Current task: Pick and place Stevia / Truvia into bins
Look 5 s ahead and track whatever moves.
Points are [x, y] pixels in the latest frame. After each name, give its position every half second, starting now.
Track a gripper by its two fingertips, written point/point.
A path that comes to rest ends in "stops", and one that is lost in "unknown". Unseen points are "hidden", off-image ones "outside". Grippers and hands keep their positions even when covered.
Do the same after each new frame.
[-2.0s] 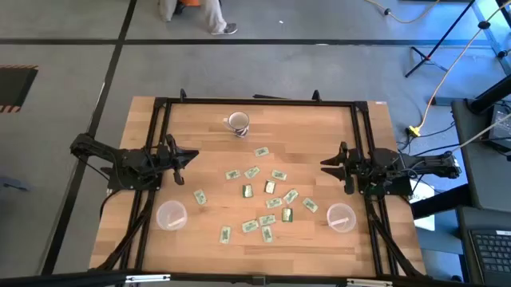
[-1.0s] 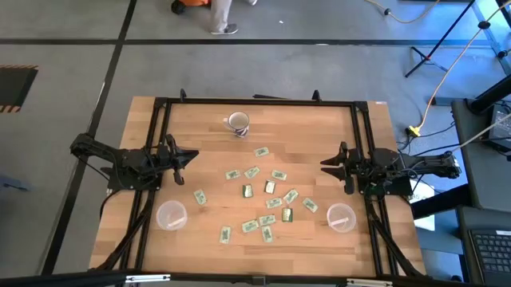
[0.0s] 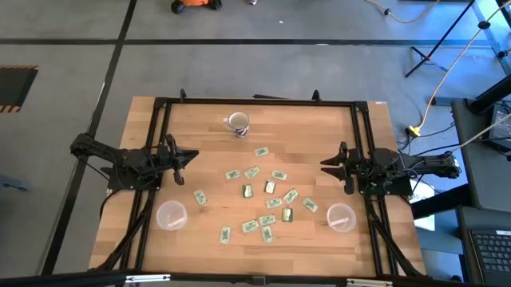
robot's right gripper: [321, 169]/[321, 164] [321, 169]/[321, 164] [321, 169]/[321, 164] [321, 169]/[321, 164] [321, 169]/[321, 163] [320, 163]/[320, 158] [316, 166]/[317, 160] [314, 166]/[314, 159] [302, 167]/[303, 161] [303, 190]/[303, 184] [303, 201]/[304, 195]

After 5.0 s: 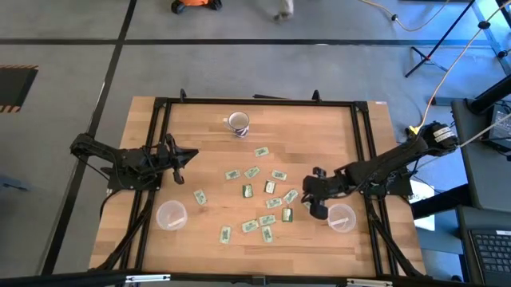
green and white sweetener packet: [310, 205] [310, 205] [310, 205] hidden [294, 194] [263, 165] [253, 167] [253, 167] [262, 173] [279, 187] hidden
robot's left gripper: [198, 151]/[199, 152] [198, 151]/[199, 152] [198, 151]/[199, 152] [198, 151]/[199, 152] [198, 152]/[199, 154] [209, 160]/[209, 168] [245, 167]/[246, 174] [253, 164]/[254, 171] stops
robot's right gripper: [303, 201]/[304, 195] [305, 203]/[305, 198] [306, 203]/[306, 201] [307, 202]/[307, 202] [291, 187]/[291, 187] [264, 165]/[264, 165] [254, 167]/[254, 167] [254, 167]/[254, 167] [258, 169]/[258, 169] [283, 184]/[283, 184] [288, 186]/[288, 184]

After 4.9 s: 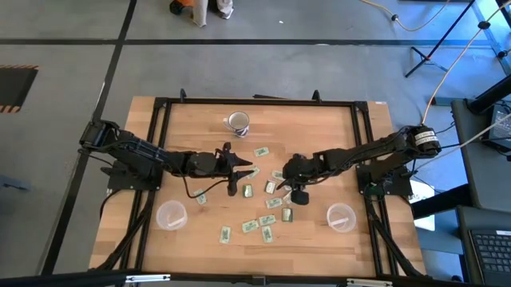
robot's left gripper: [253, 164]/[254, 171] [253, 164]/[254, 171] [253, 165]/[254, 171] [252, 165]/[254, 171] [253, 165]/[254, 171] [255, 178]/[254, 185] [261, 179]/[260, 186] [263, 181]/[262, 189] [264, 181]/[262, 189] [263, 185]/[262, 188] [263, 187]/[263, 187]
robot's right gripper: [287, 186]/[287, 184] [287, 189]/[287, 183] [287, 193]/[286, 187] [287, 189]/[287, 188] [286, 186]/[286, 186] [269, 188]/[269, 188] [266, 191]/[266, 191] [264, 189]/[264, 189] stops

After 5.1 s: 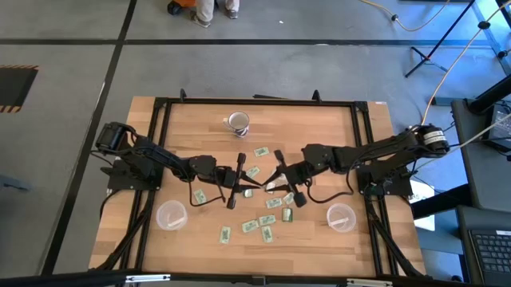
green and white sweetener packet: [262, 187] [244, 187] [205, 202] hidden hidden hidden [177, 218] stops
robot's left gripper: [262, 186]/[262, 187] [242, 186]/[242, 186] [202, 205]/[202, 205] [177, 211]/[177, 211] [172, 214]/[172, 214] [168, 216]/[170, 218] [184, 193]/[186, 195] [195, 181]/[196, 183] [198, 185]/[199, 188] [200, 190]/[202, 193] [198, 191]/[200, 193]
robot's right gripper: [266, 191]/[263, 185] [272, 192]/[268, 182] [258, 187]/[255, 177] [258, 185]/[255, 174] stops

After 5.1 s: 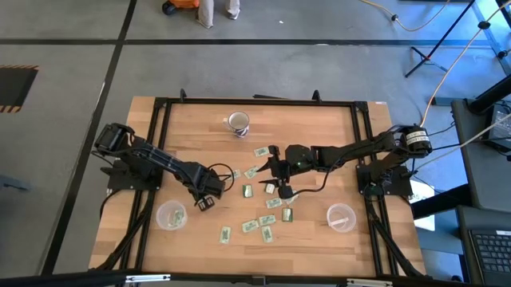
robot's left gripper: [199, 191]/[200, 193] [200, 194]/[200, 194] [199, 193]/[201, 196] [198, 195]/[199, 197] [201, 194]/[201, 194] [205, 190]/[205, 190] [181, 202]/[181, 202] [174, 211]/[174, 211] [170, 209]/[170, 209] [166, 205]/[169, 207] [193, 190]/[195, 194]
robot's right gripper: [259, 182]/[257, 172] [267, 180]/[265, 170] [278, 183]/[276, 174] [276, 181]/[275, 171] stops

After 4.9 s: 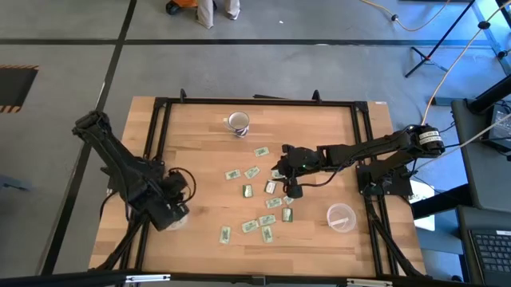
robot's left gripper: [184, 190]/[186, 193] [227, 211]/[226, 216] [226, 233]/[225, 237] [226, 241]/[224, 245] [225, 238]/[223, 241] [222, 238]/[222, 238] [215, 217]/[215, 217] [183, 216]/[183, 216] [177, 216]/[177, 216] [176, 215]/[176, 215] [172, 212]/[173, 214]

